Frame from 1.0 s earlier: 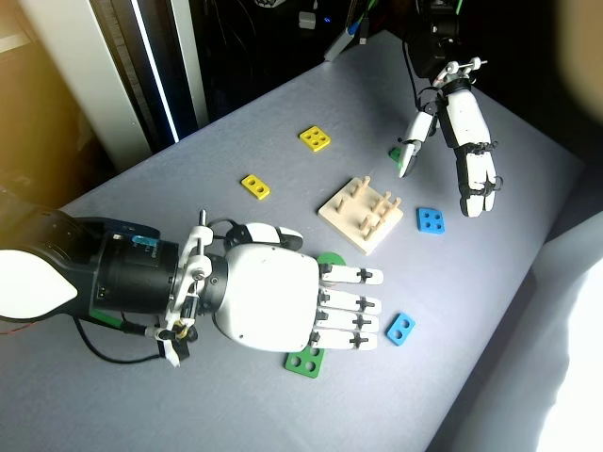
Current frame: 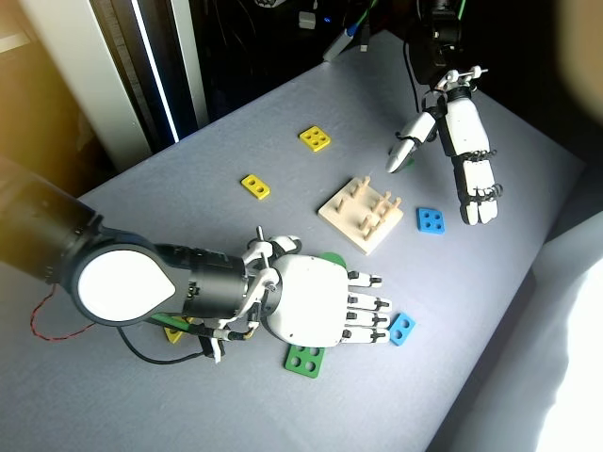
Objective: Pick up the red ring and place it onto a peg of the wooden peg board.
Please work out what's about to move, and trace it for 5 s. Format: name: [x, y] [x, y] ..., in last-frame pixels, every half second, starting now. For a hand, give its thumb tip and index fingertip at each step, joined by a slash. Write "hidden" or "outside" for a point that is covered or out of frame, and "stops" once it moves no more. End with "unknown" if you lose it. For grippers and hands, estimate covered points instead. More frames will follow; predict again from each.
left robot hand: [312, 256]/[381, 282] [317, 262]/[377, 283] [321, 267]/[372, 283] [323, 267]/[364, 279] [324, 267]/[357, 275] [324, 266]/[354, 273] [325, 266]/[354, 271] [337, 237]/[367, 240] [348, 191]/[374, 184] [353, 178]/[378, 169] [355, 176]/[379, 168]
right robot hand: [389, 171]/[468, 222] [391, 172]/[469, 223] [392, 172]/[470, 223] [392, 173]/[470, 224] [392, 173]/[470, 224] [392, 173]/[470, 224] [392, 173]/[470, 224] [397, 172]/[474, 220] [402, 173]/[479, 218] stops

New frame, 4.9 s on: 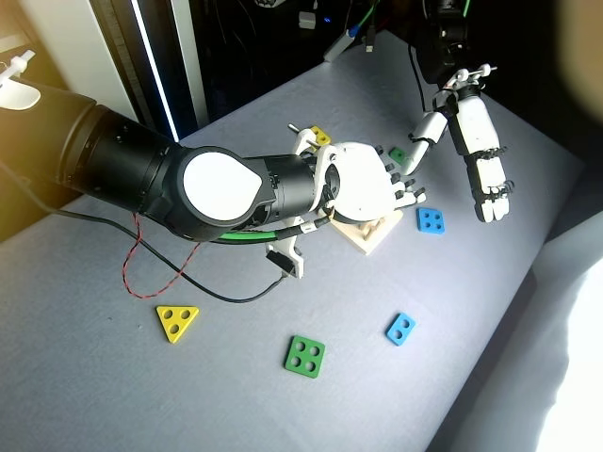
wooden peg board: [361, 215] [361, 215] [361, 215] [361, 215] [360, 214] [359, 214] [359, 214] [358, 214] [364, 256] stops
left robot hand: [354, 176]/[379, 168] [356, 177]/[380, 168] [357, 180]/[381, 171] [357, 182]/[381, 173] [356, 182]/[381, 172] [356, 182]/[381, 172] [353, 184]/[379, 173] [347, 186]/[375, 176] [302, 228]/[361, 240] [304, 199]/[418, 223] [285, 151]/[434, 142]
right robot hand: [404, 174]/[482, 219] [405, 174]/[483, 220] [406, 175]/[484, 221] [408, 175]/[486, 221] [409, 174]/[488, 220] [410, 174]/[490, 219] [410, 173]/[491, 219] [411, 171]/[493, 218] [414, 163]/[497, 206] [416, 135]/[520, 169] [421, 94]/[556, 124]

